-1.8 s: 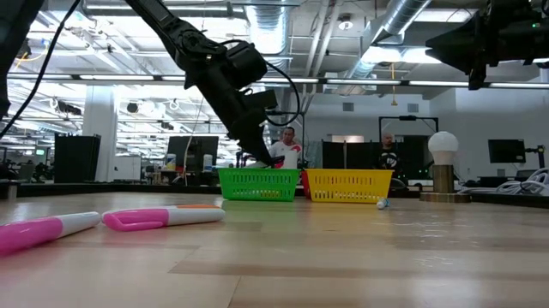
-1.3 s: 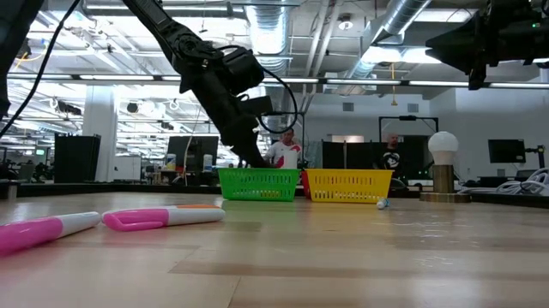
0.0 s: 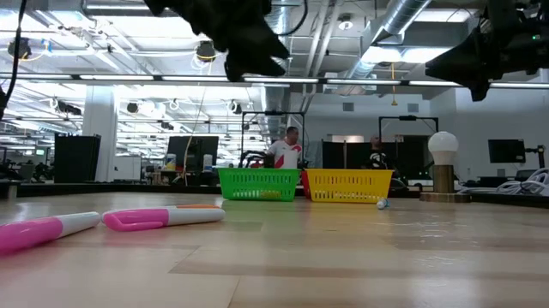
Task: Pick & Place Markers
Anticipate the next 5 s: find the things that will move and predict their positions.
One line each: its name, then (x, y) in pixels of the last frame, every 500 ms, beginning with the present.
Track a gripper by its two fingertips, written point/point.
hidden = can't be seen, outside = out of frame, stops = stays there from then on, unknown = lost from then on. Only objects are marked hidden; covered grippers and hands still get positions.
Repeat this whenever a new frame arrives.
robot's left gripper: (285, 73)/(286, 57) (278, 43)/(278, 14) (274, 35)/(275, 4) (254, 71)/(259, 39) (227, 135)/(235, 107) (197, 163)/(207, 147) (172, 194)/(187, 180) (165, 207)/(180, 196) (163, 207)/(177, 196) (157, 208)/(172, 197) (149, 231)/(164, 225)
robot's right gripper: (425, 67)/(425, 73) (425, 67)/(425, 73) (429, 54)/(426, 61) (429, 52)/(425, 60) (429, 55)/(425, 63) (429, 55)/(425, 63) (431, 53)/(426, 61) (432, 65)/(428, 73) stops

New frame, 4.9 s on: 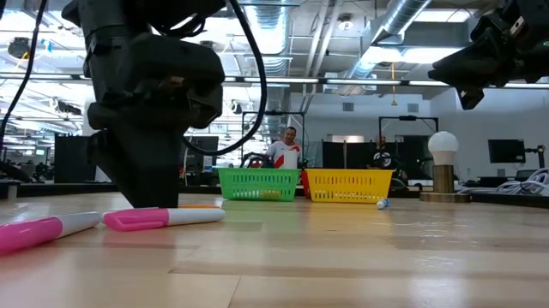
white marker with orange cap: (168, 211) (164, 211) (159, 210) (171, 175) (183, 140) hidden hidden hidden hidden (265, 114) (261, 114)
robot's left gripper: (152, 224)/(167, 217) (163, 226)/(175, 224) (157, 228)/(164, 228) (156, 214)/(158, 214) (196, 148)/(199, 146) (217, 82)/(220, 75) outside outside (280, 78)/(281, 71) (271, 115)/(272, 113) (263, 110)/(264, 109)

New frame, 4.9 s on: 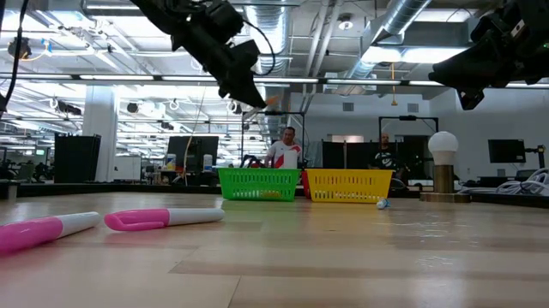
white marker with orange cap: (261, 108) (263, 155) (264, 179) (265, 192) stops
robot's left gripper: (263, 107)/(265, 106) (268, 157)/(269, 157) (267, 174)/(268, 173) (268, 174)/(270, 173) (274, 104)/(278, 97) (256, 49)/(262, 29) (210, 5)/outside (131, 54)/(137, 31) (176, 104)/(186, 79) (196, 146)/(220, 111) (191, 168)/(205, 140)

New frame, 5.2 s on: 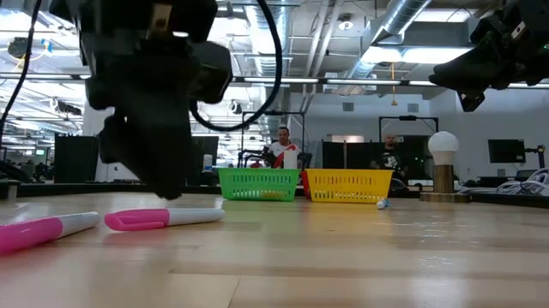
white marker with pink cap: (165, 217) (167, 218) (169, 218) (178, 215) (195, 204) (211, 165) (245, 66) hidden hidden hidden (315, 202)
robot's left gripper: (178, 198)/(188, 176) (179, 227)/(193, 212) (170, 254)/(175, 252) (178, 251)/(180, 251) (211, 199)/(214, 199) (219, 186)/(223, 184) (270, 47)/(272, 39) outside outside (286, 106)/(288, 101) (279, 114)/(280, 112)

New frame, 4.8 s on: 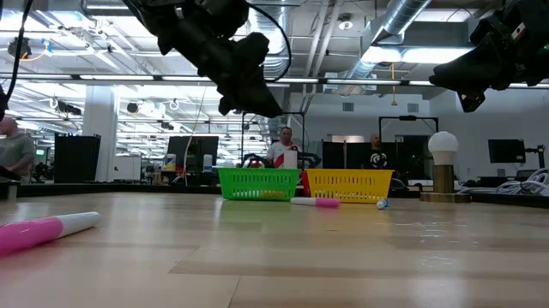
white marker with pink cap: (315, 202) (315, 202) (315, 202) (315, 202) (314, 202) (313, 202) (309, 193) (307, 178) (296, 121) (263, 89) (258, 168)
robot's left gripper: (278, 115)/(280, 112) (285, 107)/(286, 105) (325, 114)/(326, 110) (313, 178)/(313, 178) (320, 187)/(318, 189) (323, 196)/(322, 198) (321, 207)/(319, 210) (322, 206)/(321, 207) (308, 126)/(308, 125) (271, 89)/(272, 88) (265, 164)/(265, 165)

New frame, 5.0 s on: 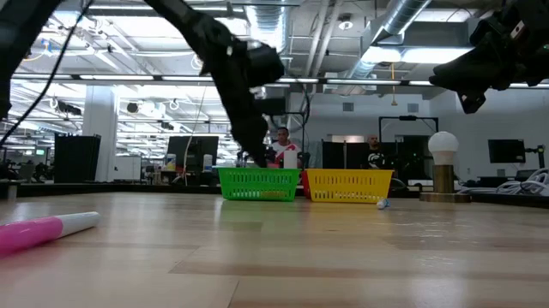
white marker with pink cap: (258, 168) (259, 176) (259, 184) (260, 192) stops
robot's left gripper: (265, 164)/(265, 165) (264, 189)/(265, 191) (270, 163)/(272, 164) (250, 41)/(255, 25) outside outside (58, 115)/(108, 79) (49, 196)/(103, 171) (34, 212)/(92, 191) (27, 219)/(84, 199) (27, 263)/(87, 248)

